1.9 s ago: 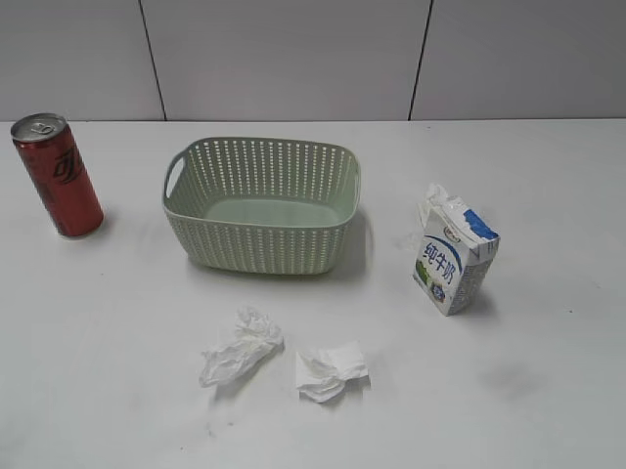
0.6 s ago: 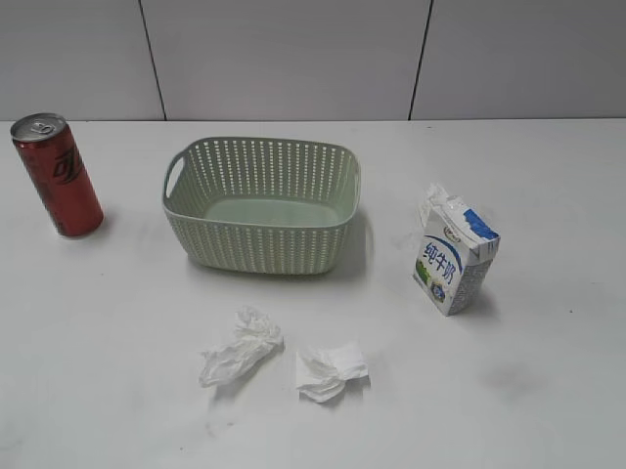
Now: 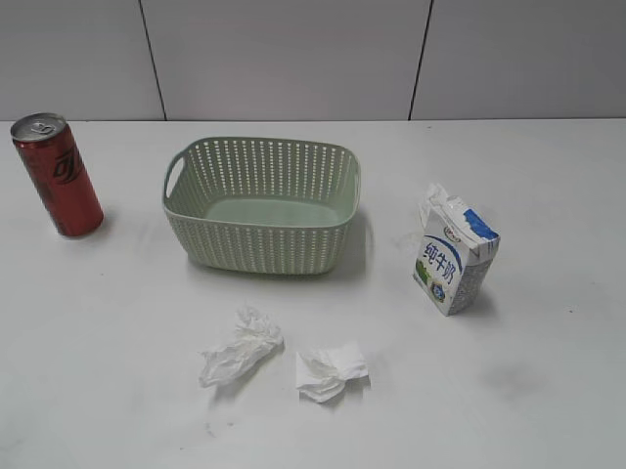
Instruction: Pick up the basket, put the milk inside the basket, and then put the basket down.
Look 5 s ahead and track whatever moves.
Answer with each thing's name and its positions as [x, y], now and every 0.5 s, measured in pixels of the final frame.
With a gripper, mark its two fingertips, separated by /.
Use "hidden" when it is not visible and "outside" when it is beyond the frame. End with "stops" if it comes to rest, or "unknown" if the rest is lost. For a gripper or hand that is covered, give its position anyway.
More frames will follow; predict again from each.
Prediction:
green plastic basket: [262, 205] [262, 205] [262, 205] [262, 205] [260, 207] [257, 200] [258, 175] [250, 172] stops
robot's left gripper: outside outside [72, 31]/[130, 43] [154, 164]/[197, 174] [183, 185]/[197, 188] [186, 189]/[186, 189] [181, 168]/[181, 168] [172, 159]/[172, 159] stops
robot's right gripper: outside outside outside outside outside outside outside outside outside [538, 163]/[594, 147] [485, 220]/[530, 207]

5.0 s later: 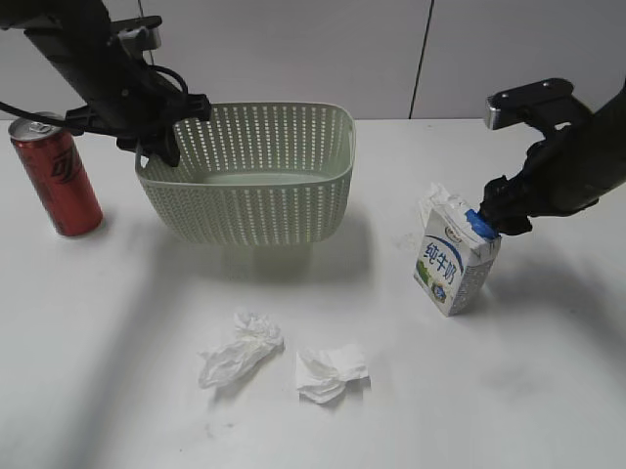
robot's right gripper: [484, 224]/[526, 213] [505, 208]/[505, 208] [500, 169]/[554, 156] [537, 198]/[596, 189] outside outside outside outside outside outside [486, 182]/[547, 162]

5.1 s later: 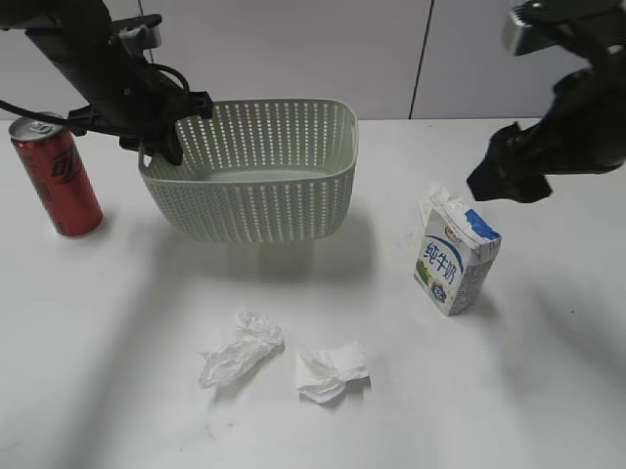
white and blue milk carton: [456, 257] [456, 257] [456, 247] [460, 188] [400, 139] [301, 111] [293, 157] [296, 156] stops
robot's right gripper: [467, 188]/[526, 168] [444, 254]/[496, 236] [447, 272]/[476, 263] [448, 235]/[473, 226] [391, 40]/[419, 32] [287, 144]/[308, 130] [261, 162]/[296, 139] outside [590, 123]/outside outside outside

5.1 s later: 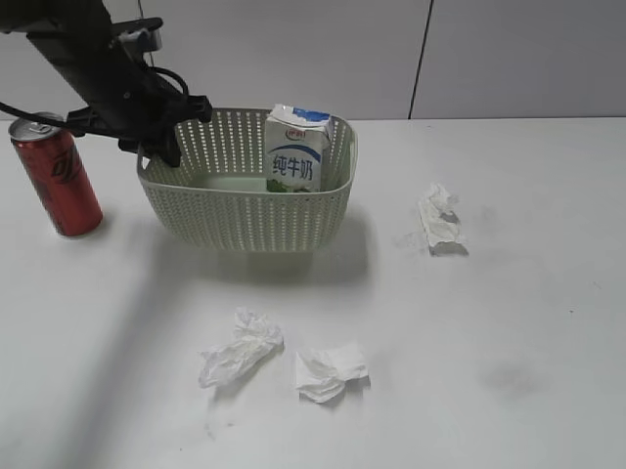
green plastic basket: [247, 179] [247, 179] [248, 178] [253, 182] [257, 195] [260, 209] stops
white and blue milk carton: [298, 154] [298, 154] [298, 153] [302, 158] [304, 174] [306, 191] stops
robot's left gripper: [171, 160]/[171, 160] [171, 160]/[171, 160] [172, 160]/[172, 160] [178, 167]/[178, 167] [180, 190]/[200, 188] [136, 146]/[192, 144] outside/[53, 152] outside outside stops

